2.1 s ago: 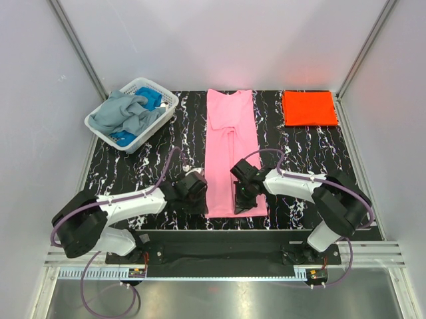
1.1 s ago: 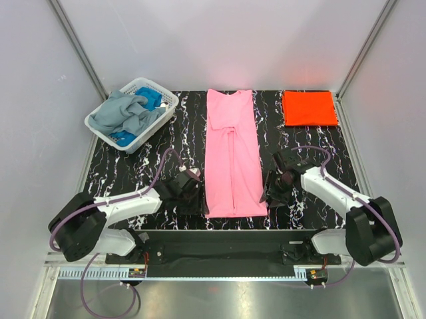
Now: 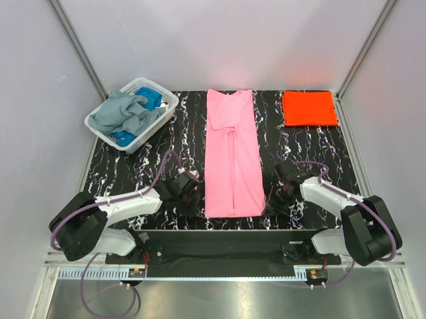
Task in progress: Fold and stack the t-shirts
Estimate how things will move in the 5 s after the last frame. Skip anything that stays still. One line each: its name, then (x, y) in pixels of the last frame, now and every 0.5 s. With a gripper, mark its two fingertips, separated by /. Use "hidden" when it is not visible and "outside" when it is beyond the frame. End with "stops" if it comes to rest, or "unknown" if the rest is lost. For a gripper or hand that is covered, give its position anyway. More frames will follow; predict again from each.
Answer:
pink t-shirt: (233, 156) (232, 157) (232, 157) (232, 157) (232, 160) (232, 163) (232, 163) (231, 162) (231, 157) (231, 148) (231, 141)
robot's left gripper: (200, 214)/(200, 214) (195, 213)/(205, 213) (203, 213)/(209, 212) (206, 215)/(206, 215) (203, 220)/(203, 220) (198, 224)/(205, 223) (203, 225)/(207, 224) (203, 224)/(203, 224) (205, 209)/(205, 209) (207, 177)/(207, 177) (206, 146)/(206, 146)
robot's right gripper: (263, 215)/(263, 215) (261, 213)/(266, 216) (262, 214)/(267, 216) (264, 215)/(264, 215) (264, 222)/(264, 222) (263, 222)/(263, 222) (263, 222)/(263, 222) (262, 220)/(262, 220) (258, 208)/(258, 208) (252, 178)/(252, 178) (254, 145)/(254, 145)

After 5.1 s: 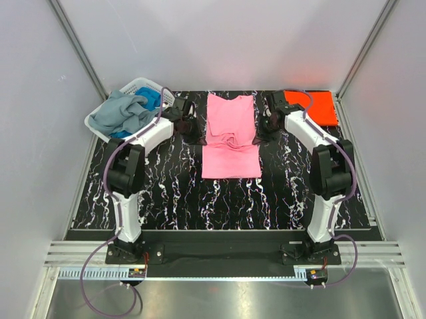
pink t-shirt: (231, 139) (231, 137) (231, 135) (231, 133) (230, 133) (230, 133) (230, 133) (231, 139) (231, 150) (230, 156) (230, 156)
robot's left gripper: (206, 144)/(206, 144) (210, 139)/(210, 139) (209, 136)/(209, 136) (205, 135)/(208, 133) (196, 136)/(204, 132) (196, 166)/(205, 163) (200, 167)/(208, 165) (204, 168)/(204, 168) (199, 188)/(199, 188) (193, 180)/(200, 178) (206, 167)/(211, 166)
robot's right gripper: (254, 143)/(254, 143) (254, 138)/(254, 138) (255, 140)/(255, 140) (252, 133)/(254, 134) (252, 134)/(261, 136) (253, 163)/(262, 167) (253, 167)/(261, 169) (258, 171)/(258, 171) (261, 192)/(261, 192) (265, 177)/(266, 177) (243, 168)/(243, 168)

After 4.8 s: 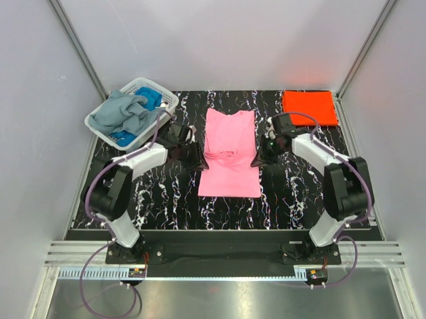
robot's left gripper: (203, 169)/(208, 167) (209, 158)/(214, 157) (203, 155)/(208, 153) (200, 150)/(205, 148) (202, 169)/(206, 167) (201, 176)/(206, 175) (195, 166)/(203, 164) (202, 151)/(210, 151) (202, 151)/(210, 151) (206, 151)/(207, 151) (205, 149)/(205, 149)
robot's right gripper: (252, 166)/(252, 166) (240, 161)/(240, 161) (242, 158)/(242, 158) (241, 154)/(241, 154) (228, 159)/(228, 159) (231, 156)/(231, 156) (241, 147)/(246, 148) (256, 151)/(262, 152) (256, 156)/(260, 157) (257, 152)/(257, 152) (260, 151)/(260, 151)

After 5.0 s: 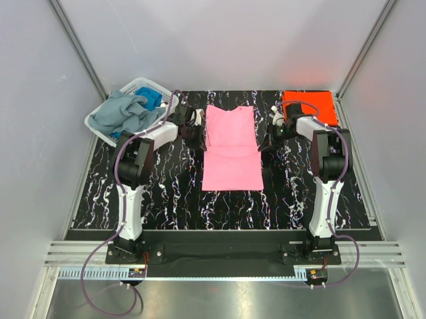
robot's left gripper: (205, 149)/(205, 149) (198, 148)/(204, 147) (195, 172)/(203, 170) (201, 189)/(209, 187) (203, 188)/(203, 188) (191, 193)/(198, 192) (212, 182)/(217, 180) (207, 191)/(211, 190) (202, 192)/(208, 190) (188, 186)/(198, 184) (193, 191)/(199, 189)
robot's right gripper: (260, 150)/(260, 150) (257, 146)/(263, 148) (260, 170)/(268, 174) (260, 184)/(266, 189) (264, 189)/(264, 189) (261, 192)/(265, 195) (235, 188)/(235, 188) (240, 191)/(240, 191) (257, 189)/(259, 190) (256, 190)/(261, 193) (254, 193)/(260, 196)

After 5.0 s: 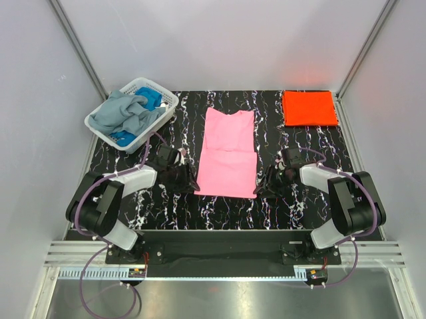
pink t-shirt: (228, 155) (228, 155) (228, 156) (228, 156) (228, 159) (227, 165) (227, 161) (226, 145) (225, 137) stops
robot's left gripper: (193, 191)/(199, 189) (194, 191)/(195, 191) (195, 191)/(195, 191) (193, 194)/(199, 192) (197, 194)/(197, 194) (196, 201)/(196, 201) (195, 183)/(195, 183) (196, 125)/(196, 125) (205, 109)/(206, 108) (195, 112)/(201, 110) (193, 139)/(201, 138)
robot's right gripper: (254, 193)/(260, 196) (251, 194)/(257, 197) (255, 197)/(255, 197) (255, 198)/(255, 198) (257, 199)/(257, 199) (260, 203)/(260, 203) (261, 188)/(261, 188) (258, 133)/(258, 133) (249, 113)/(253, 115) (251, 122)/(261, 128) (245, 140)/(255, 146)

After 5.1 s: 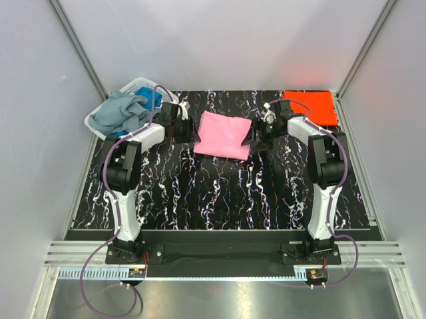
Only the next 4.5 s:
pink t-shirt: (224, 136) (225, 141) (225, 152) (225, 151) (223, 150) (218, 146) stops
robot's left gripper: (192, 142)/(200, 140) (199, 147)/(199, 147) (192, 162)/(199, 159) (196, 131)/(205, 131) (199, 133)/(199, 133) (196, 132)/(196, 132) (196, 130)/(196, 130) (196, 130)/(196, 130) (196, 129)/(196, 129) (198, 127)/(198, 127)
robot's right gripper: (243, 145)/(253, 150) (245, 156)/(247, 157) (248, 165)/(256, 168) (250, 144)/(259, 148) (247, 157)/(255, 162) (238, 160)/(246, 164) (242, 164)/(243, 164) (246, 132)/(258, 138) (242, 124)/(253, 130) (236, 127)/(248, 131)

